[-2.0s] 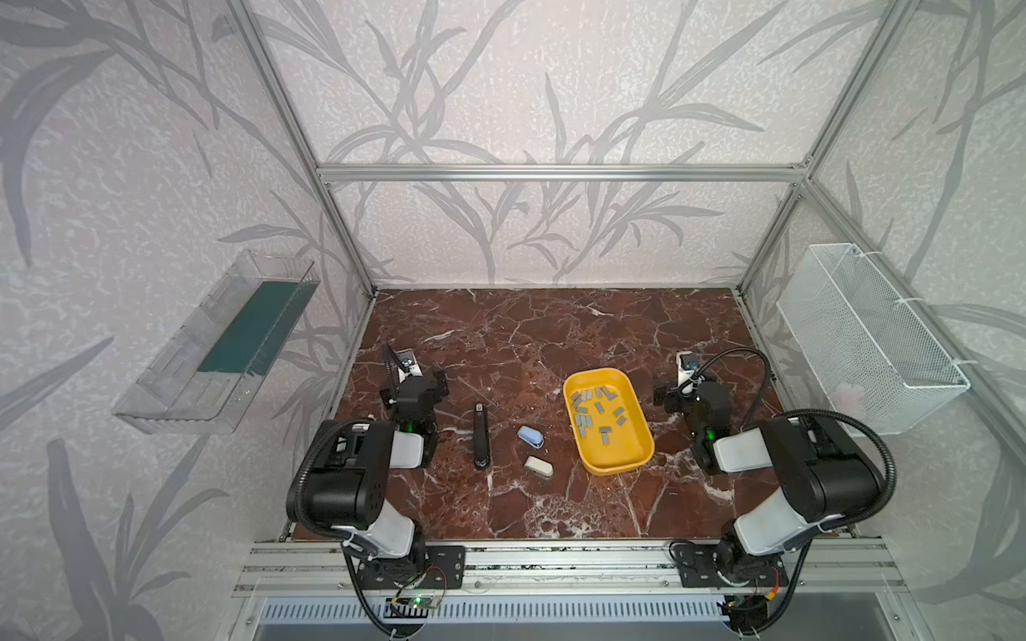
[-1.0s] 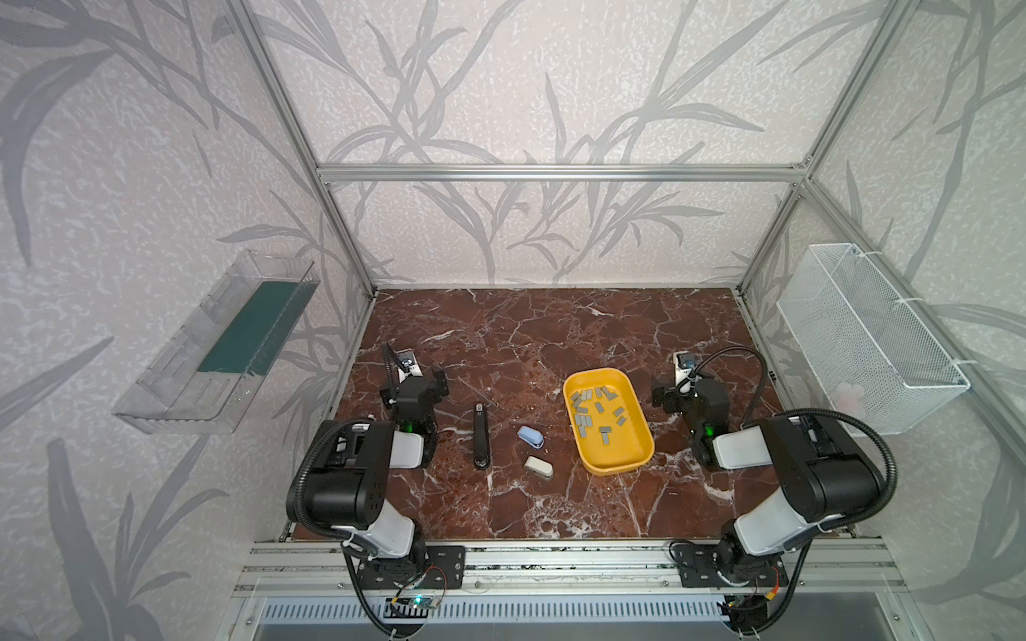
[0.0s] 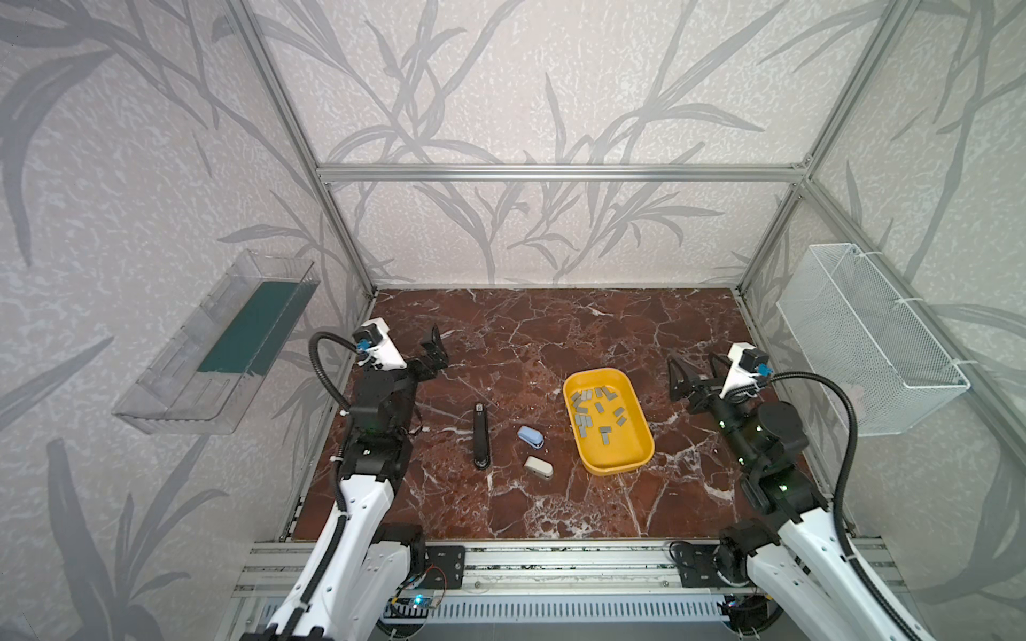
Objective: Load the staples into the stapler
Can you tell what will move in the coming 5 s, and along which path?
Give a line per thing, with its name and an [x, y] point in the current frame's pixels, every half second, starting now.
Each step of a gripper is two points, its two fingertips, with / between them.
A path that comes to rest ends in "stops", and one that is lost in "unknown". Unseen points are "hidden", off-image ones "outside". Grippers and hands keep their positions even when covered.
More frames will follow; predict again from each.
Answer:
robot's left gripper: [391, 335]/[432, 324] [436, 281]/[457, 263] [469, 303]/[501, 330] [523, 374]/[533, 413] [552, 433]/[548, 471] [548, 454]/[541, 485] [548, 459]/[542, 484] [554, 460]/[550, 475] [551, 462]/[550, 469] [557, 383]/[558, 391] [548, 384]/[549, 392]
robot's right gripper: [671, 355]/[708, 353] [601, 427]/[622, 414] [553, 489]/[567, 474] [559, 471]/[575, 462] [582, 457]/[599, 450] [621, 430]/[640, 423] [627, 413]/[655, 398] [608, 408]/[637, 393] [618, 404]/[648, 389] [621, 408]/[653, 394] [602, 420]/[633, 403]

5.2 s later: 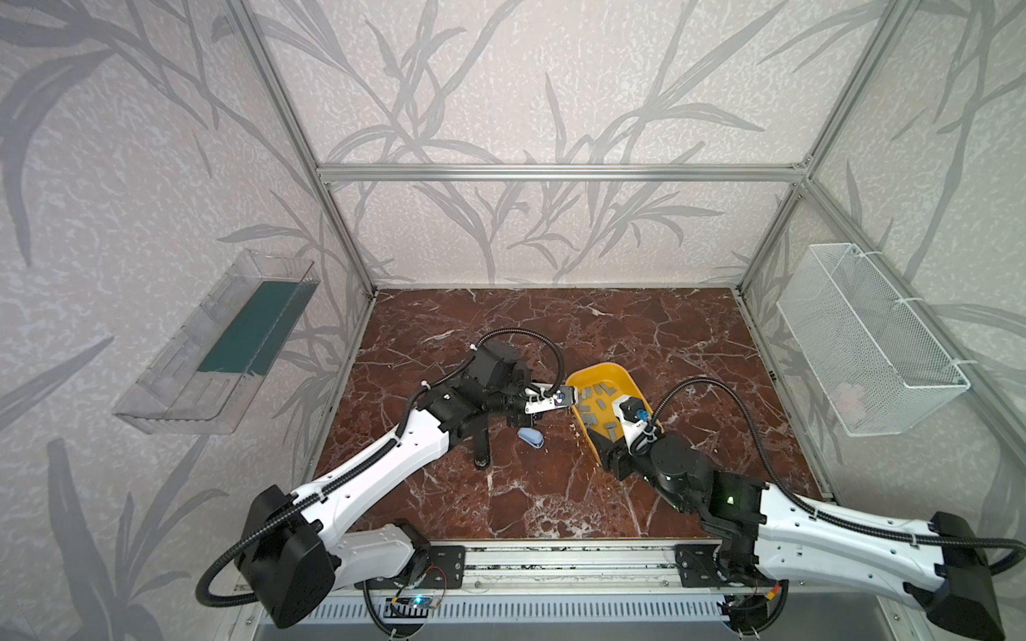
small beige stapler: hidden hidden [573, 427] [573, 430] [571, 431] [567, 428] [565, 424] [567, 425] [576, 439] stops
robot's left gripper: [555, 391]/[555, 399] [565, 400]/[565, 408] [569, 416]/[568, 424] [571, 420]/[570, 428] [570, 422]/[569, 431] [568, 422]/[567, 431] [569, 416]/[568, 425] [576, 423]/[575, 433] [587, 444]/[585, 454] [588, 448]/[585, 458] [584, 413]/[581, 449]
robot's right gripper: [590, 428]/[615, 412] [588, 421]/[609, 407] [588, 420]/[605, 409] [575, 426]/[591, 415] [575, 423]/[589, 414] [576, 419]/[589, 412] [579, 421]/[594, 412] [577, 458]/[592, 422] [562, 477]/[572, 438] [562, 460]/[567, 444] [560, 453]/[565, 440]

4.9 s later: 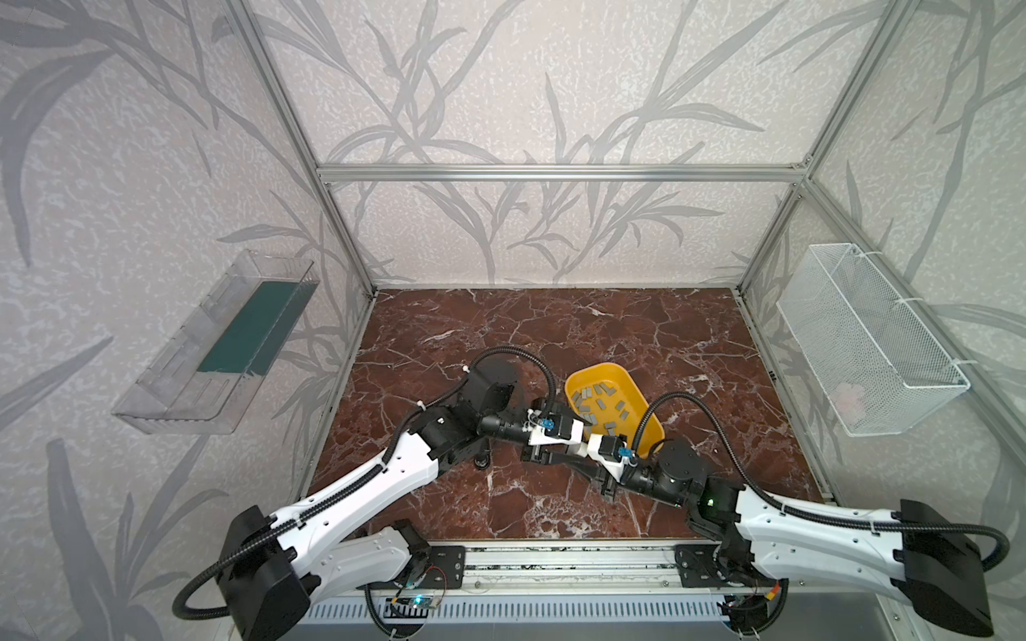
robot's left gripper: [589, 425]/[584, 457] [526, 349]/[537, 381] [521, 371]/[524, 402] [523, 392]/[521, 422] [527, 401]/[522, 430] [529, 410]/[522, 439] [535, 419]/[526, 445] [541, 427]/[533, 450] [543, 419]/[538, 438] [541, 429]/[536, 442] [540, 433]/[536, 444]
robot's right gripper: [562, 459]/[566, 446] [564, 439]/[571, 429] [542, 444]/[549, 436] [556, 442]/[564, 435] [559, 440]/[567, 435] [556, 442]/[574, 429] [591, 417]/[613, 403] [609, 405]/[633, 403] [587, 420]/[606, 425] [580, 435]/[596, 435] [595, 423]/[619, 417]

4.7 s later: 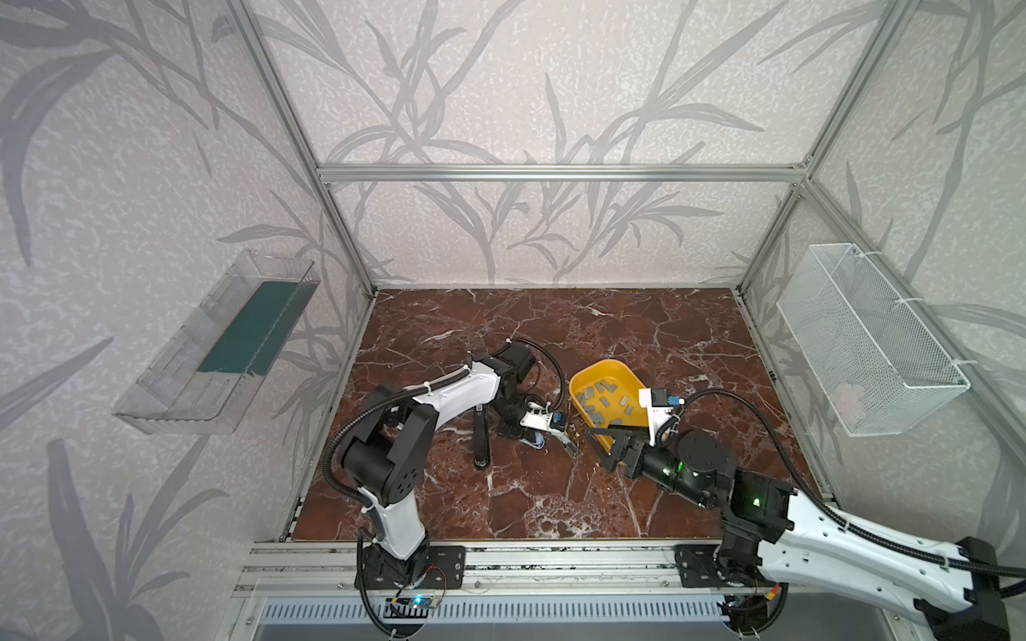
small blue stapler: [534, 436] [534, 439] hidden hidden hidden hidden [561, 420] [562, 419] stops
robot's left gripper: [539, 434]/[537, 440] [542, 437]/[537, 449] [543, 435]/[540, 443] [535, 397]/[533, 406] [547, 405]/[545, 414] [558, 416]/[555, 425] [565, 413]/[562, 422] stops
robot's right gripper: [588, 429]/[608, 427] [600, 423]/[627, 415] [601, 419]/[631, 410] [597, 421]/[630, 407] [587, 409]/[610, 398] [579, 419]/[599, 407] stops

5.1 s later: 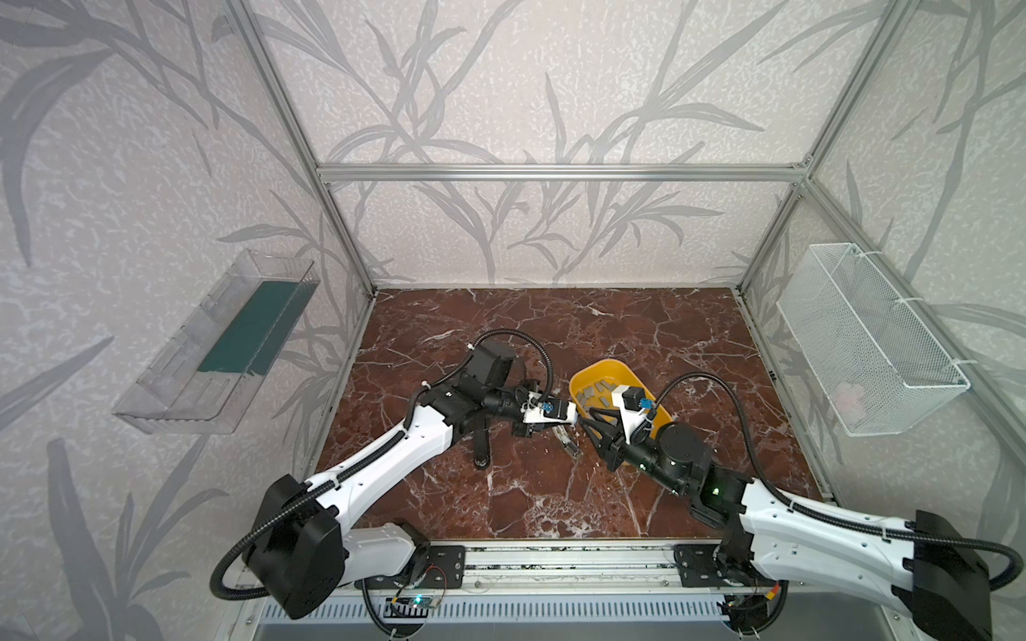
small blue stapler: [566, 412] [571, 417] [579, 417] [580, 413] [582, 425] [584, 428] [584, 426] [581, 416] [551, 425] hidden hidden
robot's left gripper: [572, 412]/[571, 422] [576, 413]/[575, 424] [586, 412]/[584, 423] [588, 411]/[586, 422] [589, 423]/[586, 434] [591, 428]/[588, 439] [592, 429]/[588, 440] [588, 412]/[583, 441] [492, 323]/[512, 356] [482, 321]/[502, 349] [485, 323]/[504, 352]
robot's right gripper: [581, 418]/[590, 410] [569, 424]/[578, 416] [561, 425]/[569, 416] [560, 432]/[574, 414] [564, 434]/[580, 411] [563, 437]/[571, 421] [564, 438]/[573, 419] [567, 430]/[571, 423] [541, 431]/[547, 426] [524, 463]/[530, 458] [539, 450]/[545, 446]

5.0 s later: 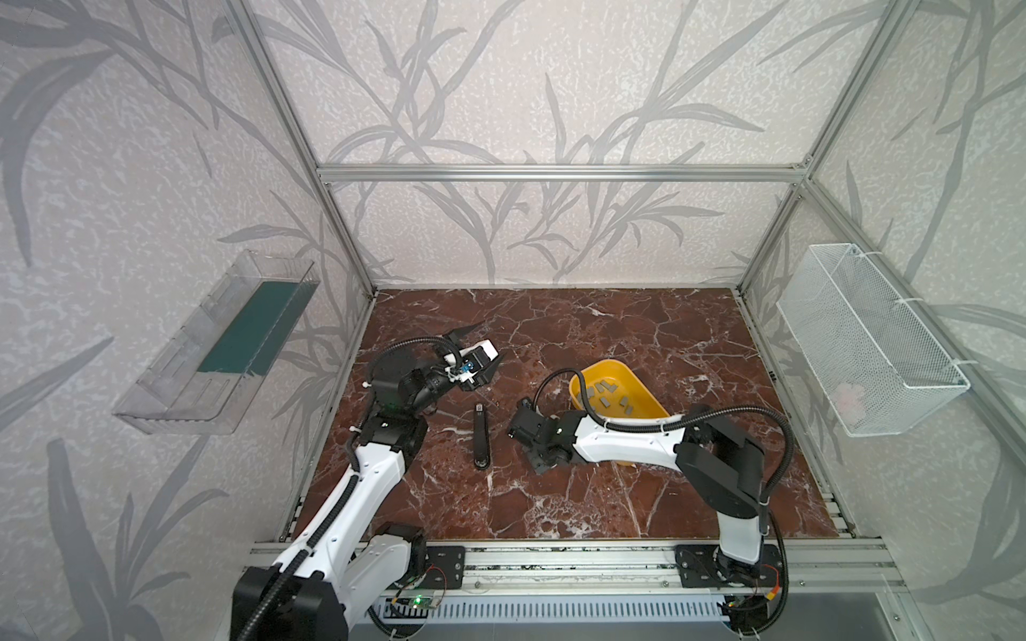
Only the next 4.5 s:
robot's left gripper: [485, 323]/[504, 352] [486, 324]/[504, 353] [494, 327]/[505, 357] [499, 402]/[489, 429] [498, 427]/[478, 450] [494, 429]/[474, 449] [501, 438]/[480, 455] [514, 437]/[498, 450] stops
robot's right gripper: [539, 450]/[545, 446] [538, 455]/[551, 447] [534, 453]/[555, 437] [561, 425]/[590, 406] stops

